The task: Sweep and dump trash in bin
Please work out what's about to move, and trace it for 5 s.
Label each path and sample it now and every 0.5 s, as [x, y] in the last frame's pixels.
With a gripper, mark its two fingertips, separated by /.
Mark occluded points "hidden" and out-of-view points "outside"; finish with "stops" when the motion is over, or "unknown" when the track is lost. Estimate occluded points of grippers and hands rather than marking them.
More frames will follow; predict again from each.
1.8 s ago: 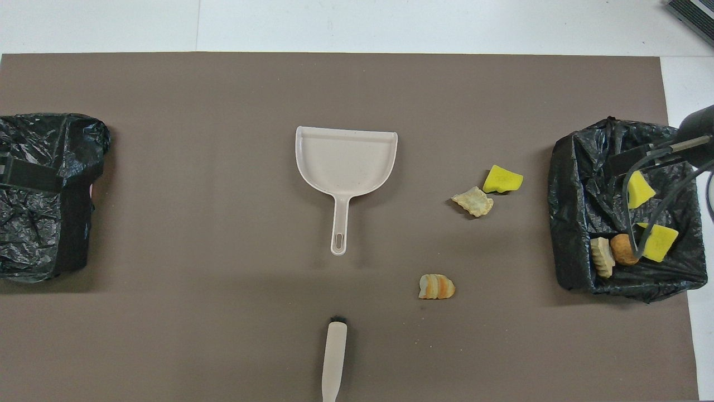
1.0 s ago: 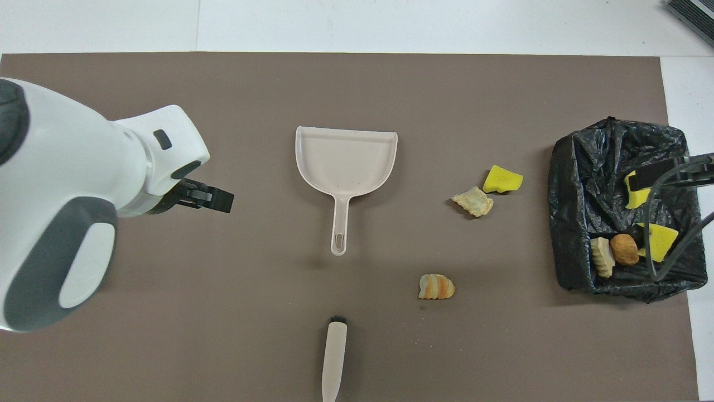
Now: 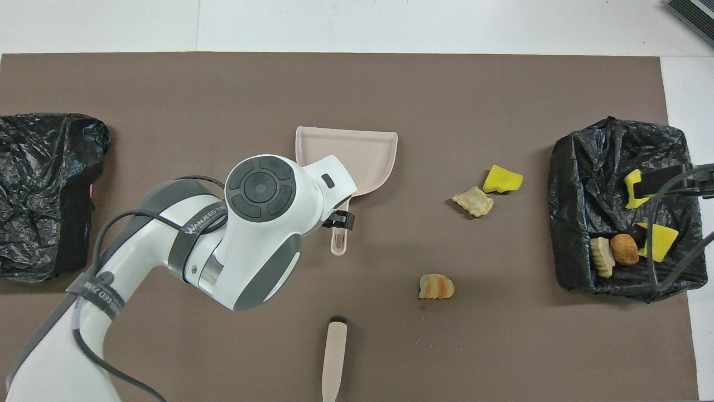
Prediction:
beige dustpan: [345, 176] [345, 176] [345, 176] [345, 176] [347, 174] [338, 171] [317, 171] [297, 173] [274, 173] [258, 180] [253, 202]
robot's left gripper: [338, 220]/[294, 211] [353, 230]/[311, 221] [356, 225]/[316, 216] [358, 219]/[320, 211] [347, 217]/[333, 214] [335, 215]/[321, 211] [300, 216]/[287, 209] [267, 209]/[256, 198] [221, 192]/[214, 179] [198, 189]/[195, 173] [201, 211]/[200, 196]
robot's right gripper: [701, 190]/[638, 190] [695, 203]/[633, 203] [693, 200]/[630, 198] [671, 201]/[609, 199] [658, 209]/[597, 209] [609, 243]/[551, 240] [543, 269]/[485, 263] [450, 314]/[395, 304] [381, 381]/[331, 372] outside outside

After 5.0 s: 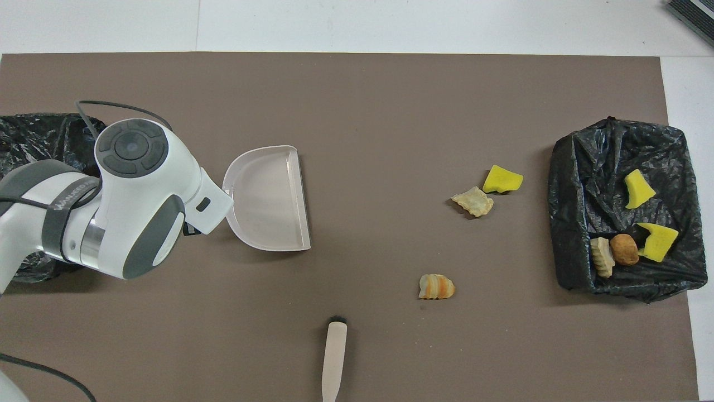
beige dustpan: [252, 201] [268, 219] [281, 229] [289, 238] [289, 240] [289, 242] [290, 243] [294, 245] stops
beige hand brush: [331, 377] [331, 377] [341, 382] [344, 356] [371, 304] [425, 251] [490, 219] [545, 209] [526, 224] [473, 241] [403, 266]
yellow sponge piece: [503, 179] [503, 179] [503, 179] [503, 179] [503, 179] [503, 179] [503, 179] [503, 179] [488, 182] [438, 195] [367, 214]
pale pastry piece: [473, 201] [473, 201] [473, 201] [473, 201] [473, 201] [473, 201] [473, 201] [473, 201] [469, 205] [432, 219] [373, 237]
robot's left gripper: [201, 210]/[199, 195] [217, 229]/[216, 214] [231, 241]/[230, 227] [239, 248]/[238, 233] [239, 250]/[238, 235] [238, 253]/[237, 238] [239, 255]/[238, 241] [243, 259]/[242, 244] stops
robot's right gripper: outside outside outside [342, 401]/[329, 399] [373, 344]/[360, 343] [428, 283]/[415, 283] [497, 248]/[485, 248] [561, 236]/[548, 239] [548, 251]/[536, 254] [485, 268]/[473, 270] [416, 298]/[404, 301]

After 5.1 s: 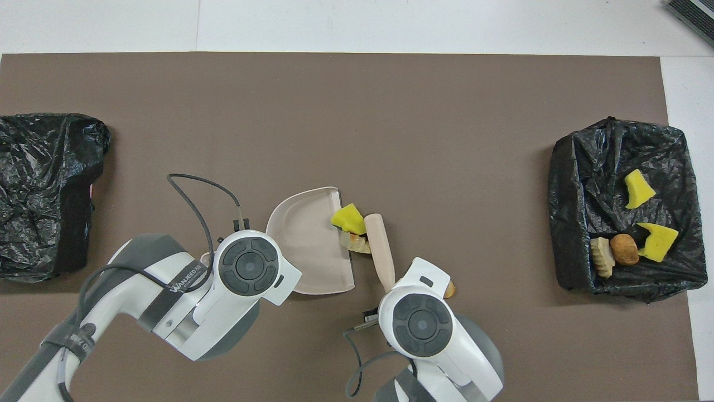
beige dustpan: [297, 245] [297, 243] [297, 243] [297, 243] [297, 243] [297, 243] [297, 243] [295, 242] [291, 239] [287, 236] [284, 233]
beige hand brush: [385, 272] [346, 279] [414, 310] [445, 328] [462, 342] [433, 318] [391, 292] [340, 283] [331, 285] [356, 293] [380, 298]
yellow sponge piece: [348, 219] [317, 217] [316, 206] [316, 205] [316, 205] [316, 205] [315, 205] [311, 205] [308, 204] [309, 202] [305, 198]
pale pastry piece: [357, 241] [317, 240] [319, 236] [319, 236] [319, 236] [319, 236] [319, 236] [309, 232] [297, 228] [294, 225] [289, 220]
orange striped bread piece: [436, 287] [436, 287] [436, 287] [436, 287] [436, 287] [416, 281] [376, 270] [323, 262] [304, 261] [302, 259] [297, 255]
robot's left gripper: [246, 259]/[244, 245] [246, 259]/[244, 245] [246, 259]/[244, 245] [246, 259]/[244, 245] [246, 259]/[244, 245] [246, 259]/[244, 245] [246, 259]/[244, 244] [245, 258]/[242, 244] [242, 257]/[240, 243] [240, 255]/[237, 241] [235, 250]/[233, 236]
robot's right gripper: [400, 305]/[388, 308] [355, 313]/[343, 315] [419, 342]/[405, 341] [441, 354]/[428, 348] [462, 377]/[450, 371] [433, 350]/[422, 345] [388, 322]/[376, 319] [331, 315]/[320, 312] [326, 322]/[314, 320] [372, 327]/[359, 327] [396, 338]/[383, 341]

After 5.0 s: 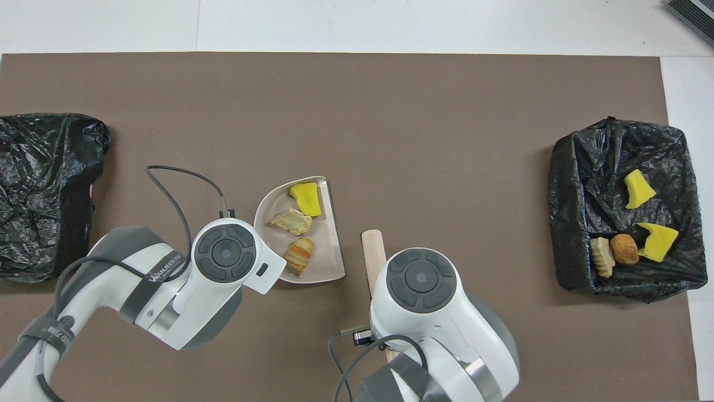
beige dustpan: [284, 233] [260, 209] [191, 186] [104, 178] [24, 178] [2, 199] hidden hidden hidden hidden hidden
beige hand brush: [380, 297] [353, 317] [333, 332] stops
yellow sponge piece: [306, 199] [284, 173] [214, 148] [127, 138] [40, 135] hidden hidden hidden hidden [4, 165] [1, 175]
pale pastry piece: [290, 221] [267, 197] [198, 174] [113, 166] [27, 167] hidden hidden hidden hidden [6, 190] [24, 224]
orange striped bread piece: [298, 256] [275, 233] [209, 212] [128, 206] [44, 208] hidden hidden hidden hidden [6, 200] [39, 202]
robot's left gripper: [235, 251]/[233, 236] [206, 225]/[203, 211] [138, 208]/[134, 192] [29, 207]/[23, 191] outside outside outside outside outside outside outside
robot's right gripper: [396, 338]/[383, 340] [363, 358]/[351, 360] [342, 366]/[330, 367] [359, 357]/[318, 360] [401, 303]/[351, 307] [473, 247]/[420, 259] [579, 207]/[527, 223] [649, 189]/[591, 199] [672, 190]/[611, 194] [687, 192]/[626, 193] [692, 193]/[631, 192]

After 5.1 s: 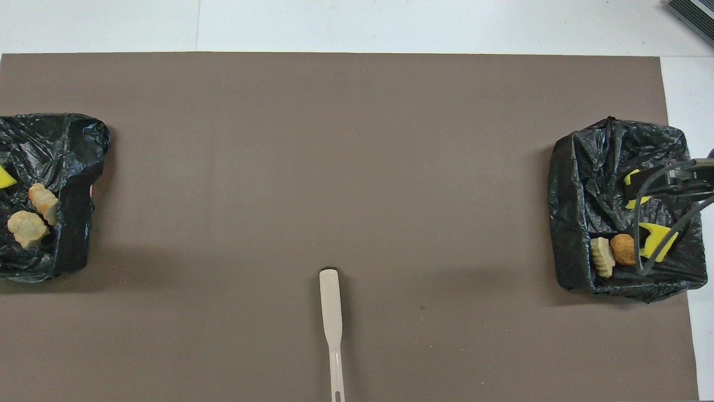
beige dustpan: hidden hidden hidden hidden [47, 140] [110, 144] [161, 146] [239, 154] [270, 152] [297, 152] [320, 155]
robot's left gripper: outside outside outside outside outside [46, 180]/[35, 163] [114, 193]/[100, 181] [210, 205]/[196, 198] [265, 202]/[250, 199] [301, 193]/[286, 193] [333, 198]/[319, 198]

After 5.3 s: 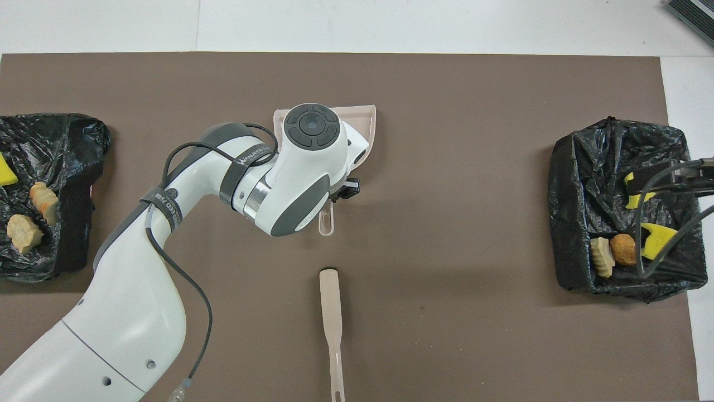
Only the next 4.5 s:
robot's left gripper: [333, 197]/[320, 197] [335, 195]/[320, 196] [344, 185]/[304, 186] [306, 160]/[263, 166] [253, 159]/[208, 163] [176, 162]/[124, 161] [99, 178]/[39, 176] [49, 198]/outside [18, 207]/outside [14, 207]/outside

